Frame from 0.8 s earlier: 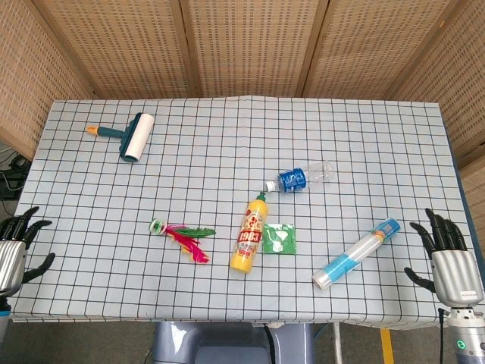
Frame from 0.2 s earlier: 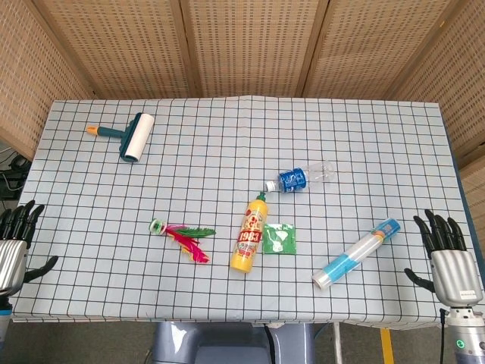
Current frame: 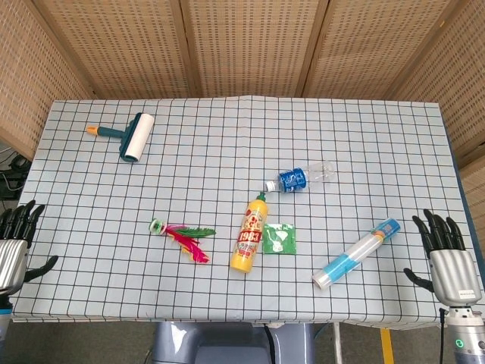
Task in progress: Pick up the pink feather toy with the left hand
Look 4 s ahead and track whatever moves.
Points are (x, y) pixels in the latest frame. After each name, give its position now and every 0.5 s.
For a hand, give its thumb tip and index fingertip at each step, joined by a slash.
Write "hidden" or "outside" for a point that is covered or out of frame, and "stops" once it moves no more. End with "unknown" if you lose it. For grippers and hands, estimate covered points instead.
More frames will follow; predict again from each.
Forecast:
pink and green feather toy: (183, 238) (183, 238) (183, 238) (183, 238) (183, 238) (183, 238) (179, 236) (173, 222) (158, 217)
left robot hand: (56, 257)/(44, 206) (91, 240)/(96, 203) (134, 236)/(144, 213) (167, 238)/(175, 224) (179, 240)/(186, 227) (183, 241)/(190, 231) (180, 238)/(185, 230) (175, 225)/(177, 218) (159, 221)/(159, 215)
right robot hand: (405, 270)/(414, 217) (407, 269)/(418, 216) (411, 267)/(424, 214) (415, 266)/(430, 213) (416, 265)/(433, 212) (418, 265)/(437, 211) stops

